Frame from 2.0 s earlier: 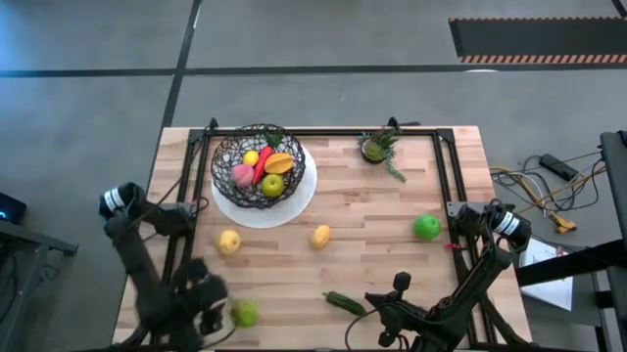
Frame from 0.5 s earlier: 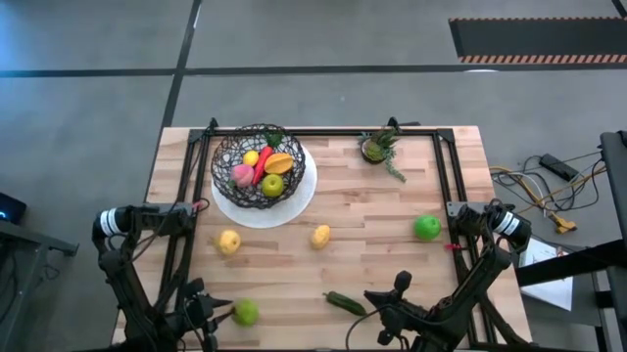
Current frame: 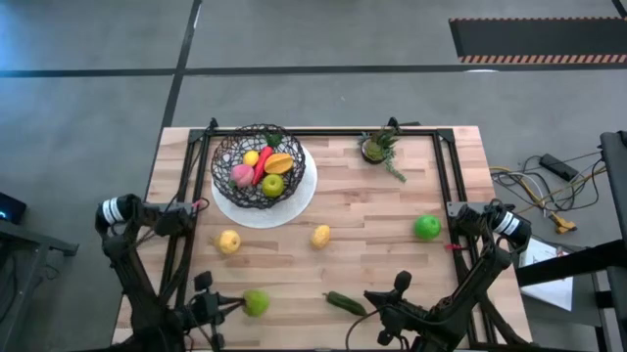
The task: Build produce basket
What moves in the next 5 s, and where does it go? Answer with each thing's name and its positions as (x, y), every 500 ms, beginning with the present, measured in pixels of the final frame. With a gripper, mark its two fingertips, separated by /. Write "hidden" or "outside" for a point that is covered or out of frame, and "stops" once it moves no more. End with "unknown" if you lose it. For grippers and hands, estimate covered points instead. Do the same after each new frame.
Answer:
green pear: (255, 303) (270, 202) (253, 191) stops
yellow pear: (228, 242) hidden (228, 242) hidden hidden hidden hidden hidden (265, 279) hidden hidden
robot's left gripper: (244, 302)/(244, 302) (264, 201)/(264, 201) (253, 180)/(253, 180) (254, 180)/(259, 184) (260, 198)/(264, 210) (217, 230)/(222, 239) (225, 232)/(229, 241) (273, 259)/(274, 270) (279, 267)/(280, 278) (281, 274)/(277, 291) (273, 273)/(269, 288)

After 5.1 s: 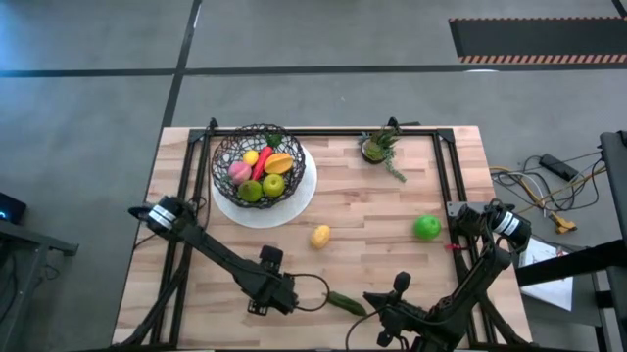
yellow pear: hidden (249, 266) (252, 266) (264, 231) (267, 188) (260, 168) (261, 172) stops
robot's left gripper: (272, 273)/(269, 287) (265, 271)/(263, 279) (265, 274)/(265, 276) (292, 251)/(292, 253) (269, 169)/(270, 170) (262, 154)/(264, 155) (266, 158)/(269, 160) (264, 160)/(272, 169) (279, 203)/(284, 214) (326, 241)/(329, 252) (322, 220)/(333, 239)

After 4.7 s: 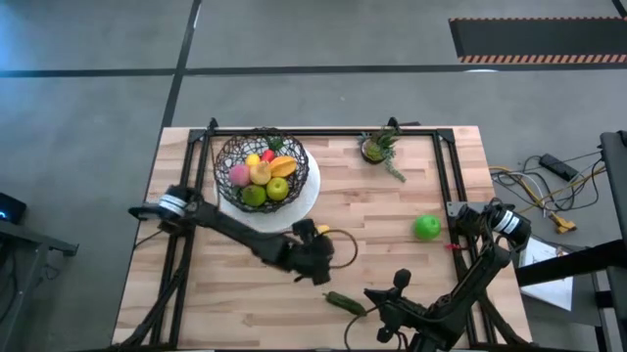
yellow potato: (320, 237) hidden hidden hidden hidden hidden hidden (260, 150) stops
robot's left gripper: (327, 237)/(333, 254) (321, 220)/(332, 238) (305, 224)/(318, 240) (307, 233)/(315, 247) (268, 174)/(279, 186) (247, 146)/(259, 153) (248, 147)/(262, 157) (248, 142)/(265, 155) (281, 205)/(290, 229) (283, 234)/(294, 257) (283, 232)/(294, 256)
robot's right gripper: (366, 291)/(366, 291) (366, 292)/(366, 292) (366, 292)/(366, 292) (366, 292)/(366, 292) (366, 292)/(366, 292) (366, 291)/(366, 291) (366, 292)/(366, 292) (366, 292)/(366, 292) (363, 302)/(363, 302) (342, 309)/(343, 295) (339, 304)/(340, 291)

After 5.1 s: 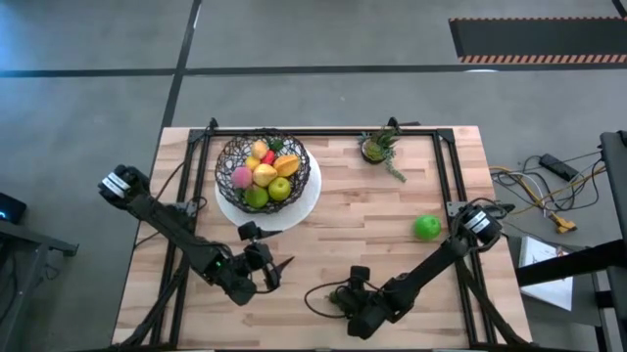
dark green cucumber: (347, 303) (330, 277) (286, 196) (288, 171) stops
bright green apple: (426, 227) (426, 227) (426, 227) (426, 227) (426, 227) hidden hidden (426, 227) (428, 225) (431, 223) (440, 222)
robot's left gripper: (283, 232)/(293, 256) (260, 240)/(267, 266) (257, 255)/(264, 282) (257, 257)/(263, 284) (256, 255)/(263, 282) (256, 252)/(263, 278) (255, 247)/(263, 271) (258, 239)/(269, 262) (260, 241)/(270, 265) stops
robot's right gripper: (340, 304)/(341, 291) (324, 274)/(324, 268) (277, 181)/(279, 176) (280, 165)/(283, 161) (283, 164)/(291, 154) (325, 194)/(328, 181) (404, 229)/(412, 219) (411, 239)/(417, 217) (424, 236)/(420, 214) (429, 236)/(425, 215) (438, 236)/(434, 214)

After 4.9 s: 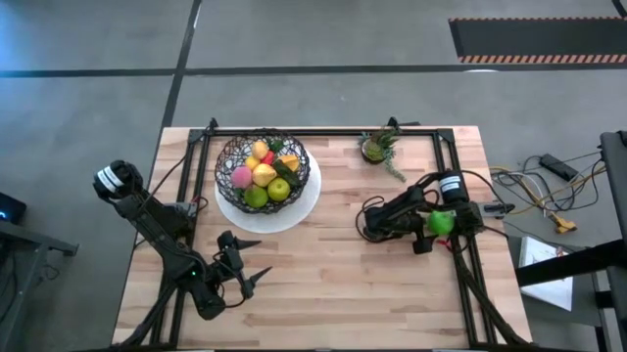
bright green apple: (440, 222) (438, 221) (420, 226) (353, 236) (326, 251) (320, 259) (319, 263) (318, 264) (317, 262) stops
robot's left gripper: (262, 244)/(271, 267) (262, 245)/(271, 268) (262, 245)/(271, 268) (263, 246)/(272, 269) (294, 259)/(302, 285) (311, 252)/(316, 278) (316, 251)/(320, 277) (318, 252)/(321, 277) (322, 251)/(323, 273) (317, 250)/(318, 273) (303, 253)/(304, 277)
robot's right gripper: (438, 236)/(433, 214) (437, 233)/(434, 216) (421, 236)/(419, 219) (339, 249)/(337, 232) (330, 247)/(325, 231) (320, 268)/(310, 251) (320, 268)/(310, 251) (320, 268)/(310, 251) (318, 266)/(309, 248) (316, 263)/(307, 246) (318, 258)/(313, 241)

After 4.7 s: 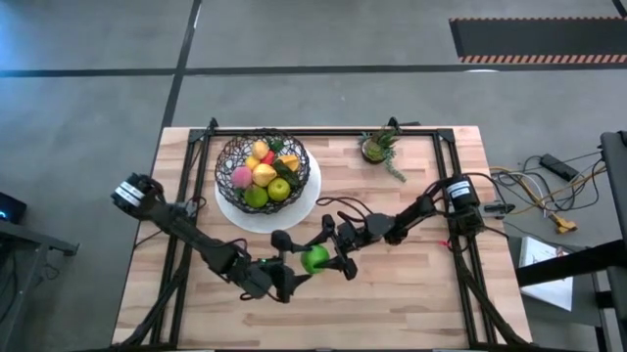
bright green apple: (315, 259) (318, 259) (321, 258) (322, 261) (321, 261) (314, 262) (291, 235) (253, 169) hidden hidden (241, 157)
robot's left gripper: (312, 250)/(312, 275) (302, 249)/(306, 273) (312, 247)/(322, 270) (323, 246)/(330, 271) (324, 251)/(329, 275) (317, 252)/(322, 275) (296, 235)/(304, 257) (249, 167)/(263, 182) (228, 156)/(245, 167) (238, 154)/(254, 167) (227, 148)/(245, 162)
robot's right gripper: (314, 262)/(306, 245) (322, 260)/(317, 243) (321, 263)/(315, 244) (321, 265)/(315, 246) (320, 267)/(314, 246) (320, 268)/(313, 243) (332, 252)/(334, 228) (336, 264)/(340, 239) stops

